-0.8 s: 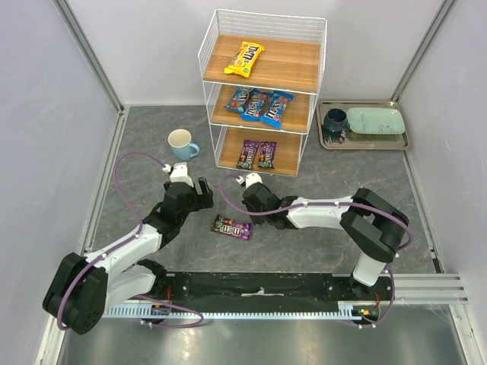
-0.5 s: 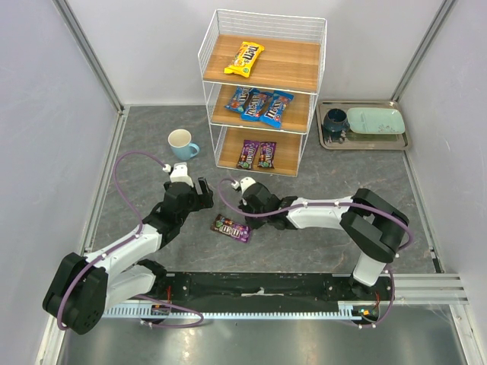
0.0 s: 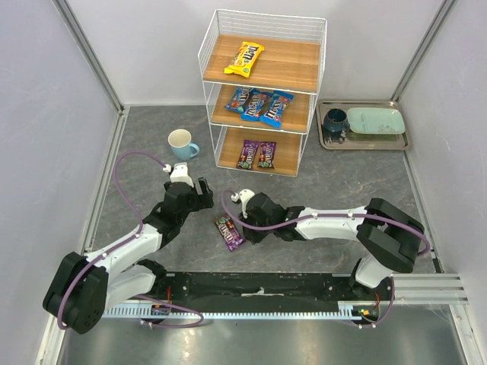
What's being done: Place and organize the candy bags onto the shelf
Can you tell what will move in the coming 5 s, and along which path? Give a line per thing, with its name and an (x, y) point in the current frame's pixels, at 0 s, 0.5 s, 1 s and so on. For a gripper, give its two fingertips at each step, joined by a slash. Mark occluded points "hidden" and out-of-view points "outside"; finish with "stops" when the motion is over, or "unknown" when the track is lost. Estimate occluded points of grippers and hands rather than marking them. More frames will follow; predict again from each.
purple M&M's candy bag: (229, 232) (223, 230) (221, 230) (221, 230) (221, 230) (221, 230) (221, 230) (218, 229) stops
robot's right gripper: (244, 237)/(244, 237) (226, 252)/(226, 252) (225, 235)/(225, 235) (225, 197)/(225, 197) (228, 202)/(228, 202) (240, 207)/(240, 207) (241, 232)/(241, 232) (232, 225)/(232, 225) (226, 212)/(226, 212) (230, 225)/(242, 221) (222, 234)/(233, 229)

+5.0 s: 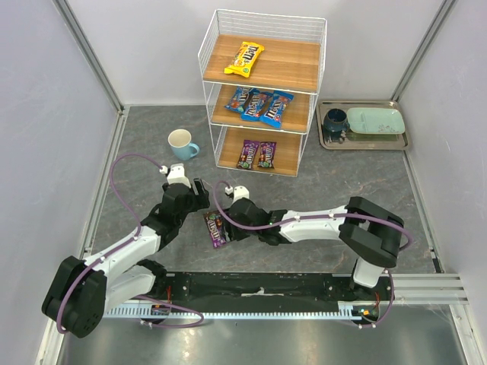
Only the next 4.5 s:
purple M&M's candy bag: (216, 229) (218, 225) (229, 195) (281, 78) (276, 48) (273, 55) (272, 61) stops
robot's right gripper: (222, 234)/(233, 229) (223, 236)/(226, 235) (233, 217)/(233, 217) (283, 89)/(283, 89) (277, 63)/(277, 63) (275, 65)/(275, 65) (271, 65)/(292, 61) (274, 89)/(301, 81) (302, 191)/(323, 181) (315, 207)/(338, 210)

